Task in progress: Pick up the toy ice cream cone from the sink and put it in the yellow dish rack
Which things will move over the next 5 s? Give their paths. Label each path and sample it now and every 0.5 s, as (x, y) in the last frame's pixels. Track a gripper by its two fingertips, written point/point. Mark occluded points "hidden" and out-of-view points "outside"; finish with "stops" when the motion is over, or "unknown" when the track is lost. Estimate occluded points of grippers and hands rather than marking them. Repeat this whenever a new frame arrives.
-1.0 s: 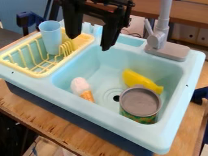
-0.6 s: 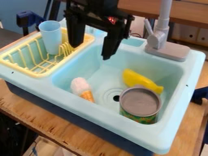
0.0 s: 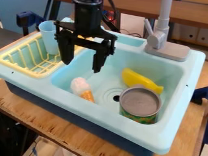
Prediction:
toy ice cream cone: (83, 91) (83, 91) (83, 91) (84, 91) (85, 92) (87, 76) (83, 62) (60, 53) (38, 45) (31, 46) (34, 53)
black robot gripper: (67, 64)/(96, 72) (69, 76)/(98, 83) (69, 83)/(97, 91) (67, 90)/(95, 98) (71, 94)/(95, 101) (72, 78)/(96, 84) (67, 64)/(93, 69) (45, 56)/(71, 60) (23, 48)/(49, 50) (16, 49)/(41, 51) (20, 55)/(43, 58)

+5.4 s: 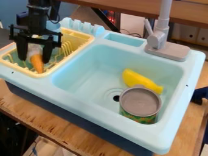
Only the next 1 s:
toy ice cream cone: (36, 58) (36, 62) (36, 64)
black robot gripper: (22, 60)/(45, 63) (20, 63)/(46, 66) (20, 56)/(49, 59)

